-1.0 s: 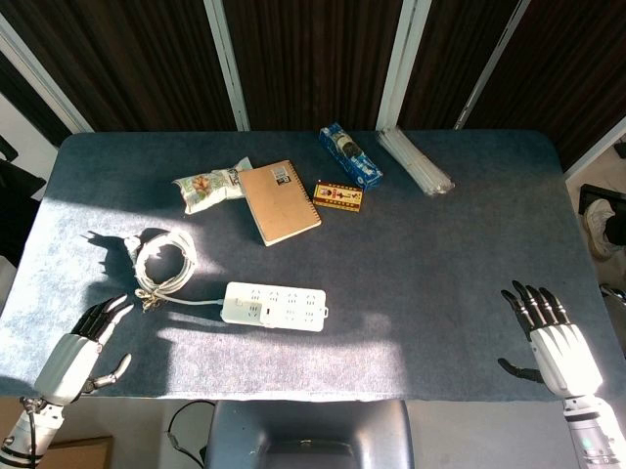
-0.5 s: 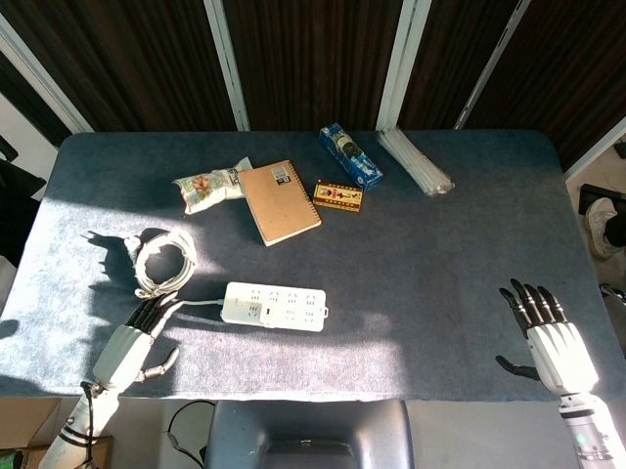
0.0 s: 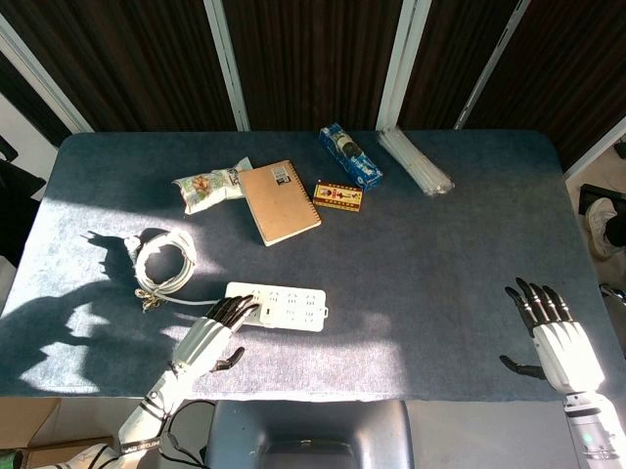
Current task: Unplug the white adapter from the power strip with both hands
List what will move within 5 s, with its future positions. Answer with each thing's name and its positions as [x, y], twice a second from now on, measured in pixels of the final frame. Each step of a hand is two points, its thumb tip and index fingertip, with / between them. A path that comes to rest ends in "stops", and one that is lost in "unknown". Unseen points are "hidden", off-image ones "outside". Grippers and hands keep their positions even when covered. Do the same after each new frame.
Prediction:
white adapter: [272, 314] [272, 314] hidden hidden hidden hidden hidden hidden hidden [286, 322] [244, 314]
white power strip: [274, 307] [274, 307] [274, 307] [274, 307] [275, 307] [279, 307] [287, 310] stops
left robot hand: [243, 349]/[258, 305] [264, 338]/[283, 298] [277, 336]/[297, 296] [274, 330]/[294, 291] [278, 329]/[294, 298] [282, 331]/[295, 304] [290, 332]/[302, 306] [295, 335]/[308, 310] [295, 335]/[305, 313] [294, 332]/[303, 315] [256, 323]/[262, 301]
right robot hand: [500, 357]/[506, 287] [501, 360]/[506, 289] [503, 359]/[510, 288] [504, 360]/[511, 288] [493, 359]/[495, 292] [446, 356]/[428, 305] [384, 345]/[360, 311] [346, 344]/[317, 319] [341, 346]/[313, 321] [339, 346]/[311, 320] [350, 336]/[322, 310]

